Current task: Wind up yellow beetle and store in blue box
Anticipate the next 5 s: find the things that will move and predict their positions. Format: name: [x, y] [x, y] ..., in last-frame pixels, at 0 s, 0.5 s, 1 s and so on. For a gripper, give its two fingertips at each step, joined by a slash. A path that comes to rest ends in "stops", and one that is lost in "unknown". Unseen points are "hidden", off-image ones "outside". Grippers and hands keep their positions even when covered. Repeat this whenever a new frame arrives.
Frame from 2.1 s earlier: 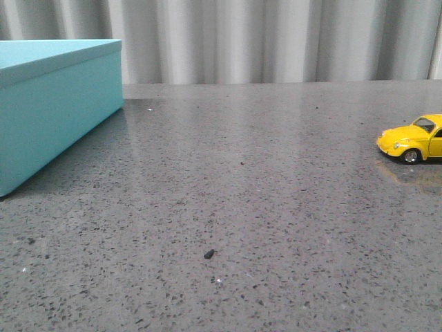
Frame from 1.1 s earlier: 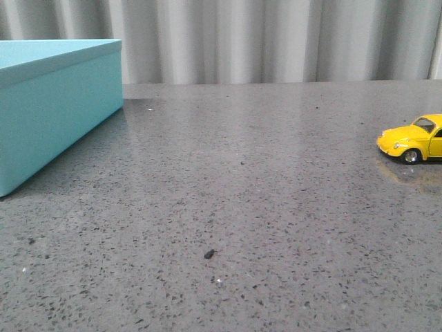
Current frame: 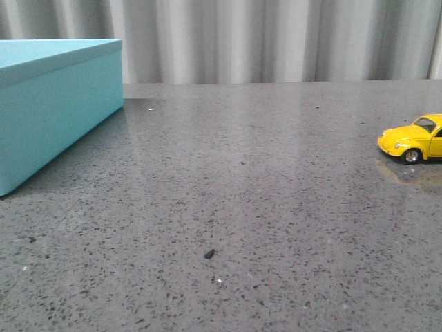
robot's right gripper: outside outside outside outside outside outside outside outside outside outside [421, 89]/[421, 89]

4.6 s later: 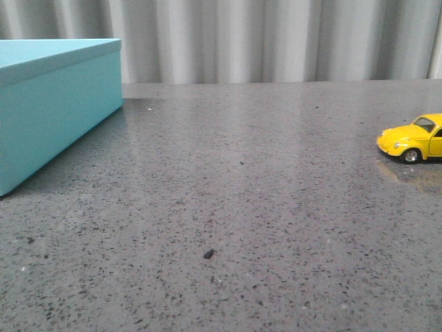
yellow toy beetle car: [434, 138] [434, 138] [433, 138] [430, 138] [431, 138] [441, 138] hidden [356, 139] [148, 144] [110, 145] [110, 145]
robot's left gripper: outside outside outside outside outside outside outside outside outside outside [81, 3]/[83, 21]
robot's right gripper: outside [413, 89]/[413, 89] [396, 112]/[396, 112] [391, 113]/[391, 113] [389, 120]/[389, 120] [428, 123]/[428, 123] [441, 66]/[441, 66] outside outside outside outside

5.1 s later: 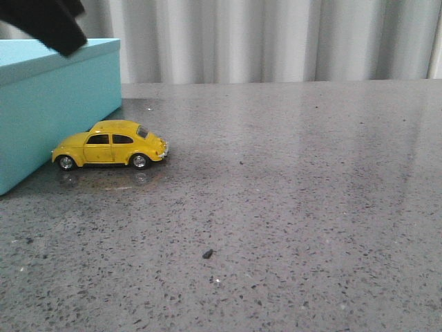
yellow toy beetle car: [110, 145] [110, 145] [120, 122] [130, 99] [102, 69] [18, 28] hidden hidden hidden hidden hidden
robot's left gripper: [91, 29]/[92, 48] [118, 92]/[113, 116] [131, 126]/[126, 151] [134, 136]/[130, 154] [152, 6]/[153, 16] [15, 15]/[26, 20] [3, 93]/[17, 98] [25, 43]/[43, 40] outside outside outside

